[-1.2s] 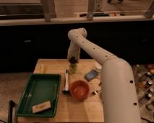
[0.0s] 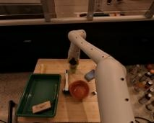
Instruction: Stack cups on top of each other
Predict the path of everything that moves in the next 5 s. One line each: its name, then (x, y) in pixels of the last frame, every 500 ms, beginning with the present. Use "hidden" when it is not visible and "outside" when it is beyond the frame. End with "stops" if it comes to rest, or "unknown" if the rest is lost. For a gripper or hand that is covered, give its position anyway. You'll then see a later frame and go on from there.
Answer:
small dark cup: (73, 63) (73, 65) (72, 66) stops

